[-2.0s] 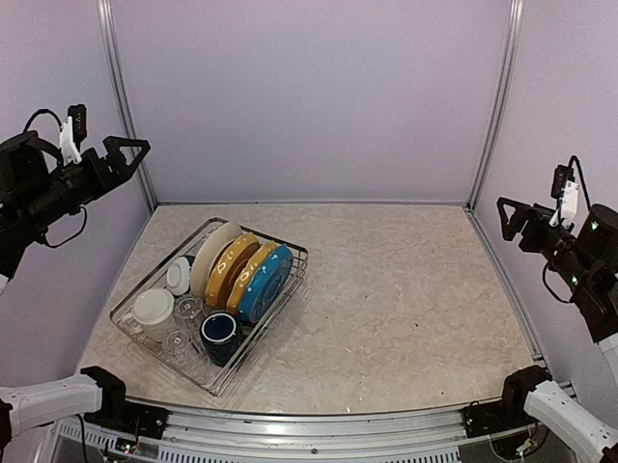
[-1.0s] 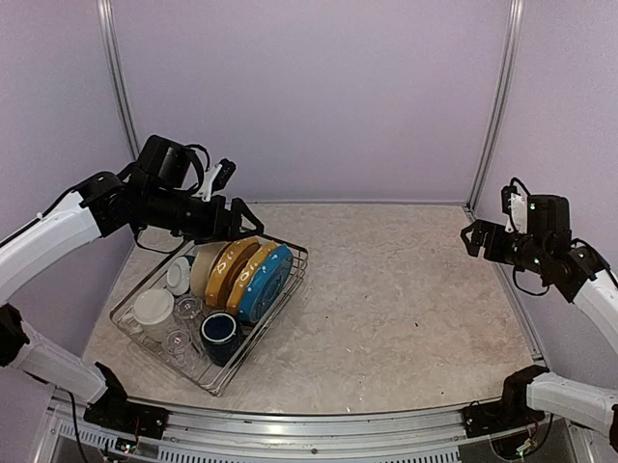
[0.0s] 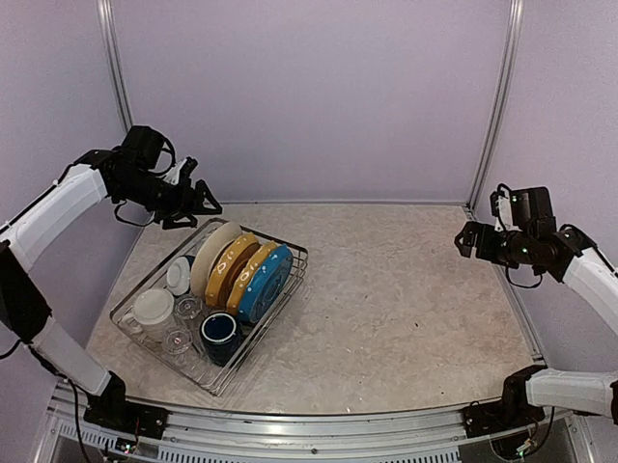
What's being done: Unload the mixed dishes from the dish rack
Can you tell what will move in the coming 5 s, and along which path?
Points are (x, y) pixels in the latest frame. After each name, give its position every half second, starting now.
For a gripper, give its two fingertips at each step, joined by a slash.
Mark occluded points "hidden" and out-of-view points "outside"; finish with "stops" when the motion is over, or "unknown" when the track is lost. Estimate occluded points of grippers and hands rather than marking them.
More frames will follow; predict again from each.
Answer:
cream floral plate: (215, 259) (215, 259) (215, 259) (213, 259) (212, 256) (208, 242) (211, 208) (254, 181) (304, 199) (316, 212) (321, 221)
robot's left gripper: (198, 222)/(221, 211) (216, 241)/(229, 235) (225, 242)/(230, 239) (222, 235)/(224, 234) (224, 228)/(226, 228) (219, 214)/(221, 214) (217, 194)/(219, 195) (270, 186)/(272, 188) (316, 227)/(317, 230) (332, 243)/(332, 245) (337, 252)/(337, 255)
robot's right gripper: (456, 240)/(490, 249) (442, 247)/(474, 251) (441, 246)/(471, 249) (440, 246)/(470, 250) (440, 245)/(471, 249) (440, 244)/(471, 248) (436, 245)/(466, 251) (417, 223)/(442, 238) (390, 181)/(410, 202) (352, 195)/(370, 208) (348, 211)/(350, 213)

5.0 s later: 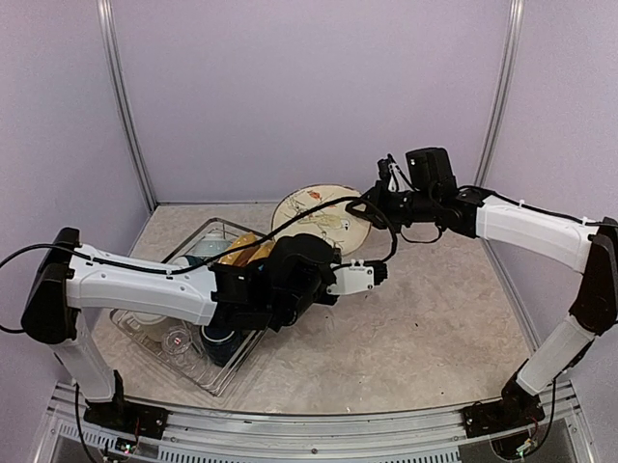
cream floral plate: (322, 222) (350, 231) (410, 252) (418, 279) (432, 276) (436, 277) (437, 281) stops
robot's left gripper: (337, 252)/(337, 255) (325, 228)/(336, 272) (233, 149)/(270, 177) (207, 153)/(243, 158) (193, 187)/(220, 182) (192, 186)/(217, 181) (194, 188)/(218, 182) (199, 191)/(222, 185) (213, 215)/(232, 204) (229, 244)/(246, 235) (243, 253)/(255, 249)
robot's right gripper: (348, 210)/(350, 212) (377, 215)/(379, 217) (438, 246)/(440, 248) (440, 269)/(442, 271) (455, 266)/(456, 269) (459, 269)/(461, 271) (459, 274)/(463, 279) (464, 268)/(479, 281) (450, 251)/(474, 263) (431, 238)/(456, 245) (437, 239)/(463, 246)

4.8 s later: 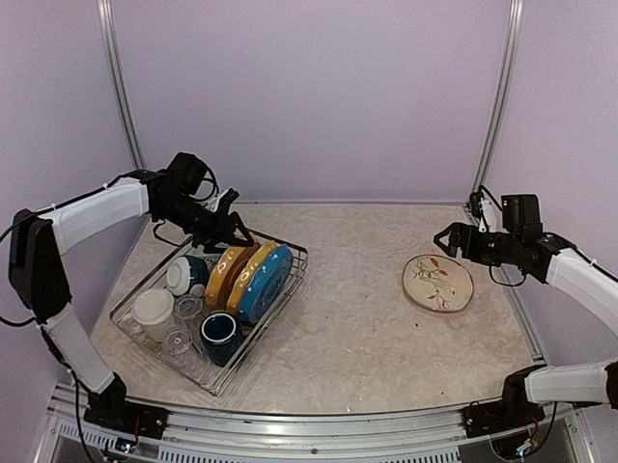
yellow dotted plate: (233, 270) (230, 269) (227, 268) (224, 261) (222, 251) (220, 229) (238, 209) (274, 189) (280, 183) (281, 190) (290, 198)
robot's left gripper: (239, 251)/(253, 244) (243, 253)/(251, 252) (237, 246)/(242, 246) (237, 234)/(242, 234) (234, 225)/(239, 224) (226, 206)/(231, 205) (253, 176)/(259, 179) (291, 206)/(295, 214) (296, 198)/(299, 206) (303, 207)/(306, 215) (314, 220)/(316, 227)
robot's right gripper: (435, 239)/(461, 246) (437, 241)/(464, 248) (436, 235)/(462, 243) (439, 233)/(466, 241) (439, 233)/(466, 241) (434, 236)/(459, 245) (394, 218)/(416, 231) (350, 162)/(364, 183) (320, 169)/(336, 189) (344, 141)/(363, 163) (315, 185)/(332, 198)

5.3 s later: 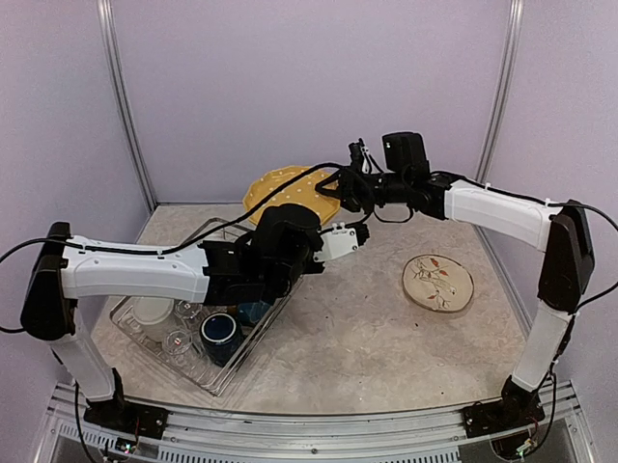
yellow dotted plate: (292, 198) (323, 197) (364, 201) (436, 248) (442, 268) (440, 279) (443, 283) (444, 285) (442, 283) stops
robot's left gripper: (316, 221)/(317, 229) (315, 210)/(325, 241) (268, 167)/(304, 207) (188, 163)/(223, 170) (199, 183)/(231, 188) (200, 183)/(231, 188) (201, 185)/(232, 189) (203, 186)/(234, 190) (204, 187)/(235, 191) (215, 194)/(243, 197) (246, 225)/(265, 219)
robot's right gripper: (316, 188)/(322, 195) (333, 193)/(335, 197) (396, 191)/(398, 196) (462, 239)/(465, 244) (469, 260)/(472, 264) (466, 271)/(469, 275) (465, 275)/(474, 285) (468, 278)/(483, 290) (469, 282)/(477, 289) (468, 276)/(480, 288) (474, 258)/(492, 273)

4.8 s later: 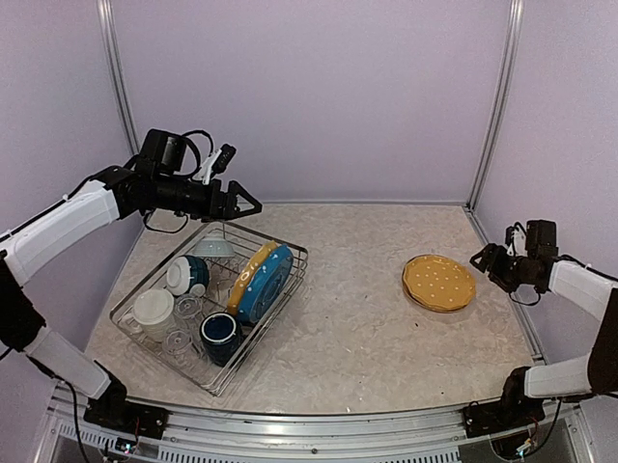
yellow dotted plate: (254, 279) (254, 279) (254, 279) (253, 279) (246, 278) (243, 277) (240, 269) (238, 240) (238, 199) (281, 169) (360, 210)
robot's left gripper: (239, 211)/(260, 208) (252, 236)/(267, 231) (260, 252)/(272, 250) (261, 260)/(274, 259) (251, 254)/(263, 254) (251, 259)/(258, 259) (248, 251)/(255, 251) (239, 220)/(245, 219) (234, 186)/(241, 190) (287, 151)/(295, 158) (374, 213)/(378, 223)
robot's right gripper: (472, 260)/(490, 274) (474, 259)/(492, 275) (473, 259)/(491, 275) (472, 259)/(491, 274) (473, 259)/(491, 274) (473, 258)/(492, 273) (474, 250)/(493, 266) (474, 250)/(492, 265) (460, 240)/(481, 257) (428, 222)/(449, 240) (429, 221)/(450, 241)

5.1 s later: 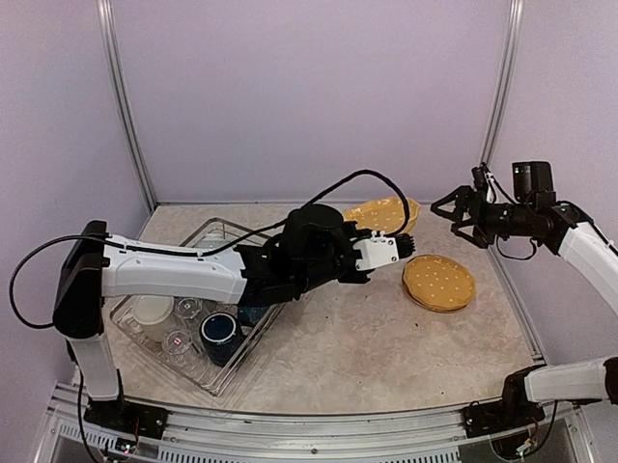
yellow dotted plate: (378, 219) (384, 226) (390, 230) (392, 225) (401, 220) (446, 243) (460, 269) (451, 276) (446, 273) stops
robot's left gripper: (379, 232)/(382, 242) (389, 240)/(389, 248) (399, 250)/(398, 258) (400, 243)/(399, 258) (366, 203)/(382, 259) (248, 158)/(279, 187) (195, 170)/(224, 171) (199, 176)/(225, 175) (202, 178)/(227, 176) stops
robot's right gripper: (432, 207)/(451, 228) (419, 201)/(437, 222) (415, 226)/(428, 242) (420, 229)/(421, 234) (422, 216)/(423, 221) (472, 230)/(474, 235) (481, 274)/(483, 279) (477, 274)/(479, 279) (467, 270)/(469, 275) (465, 262)/(471, 275) (466, 269)/(478, 288)

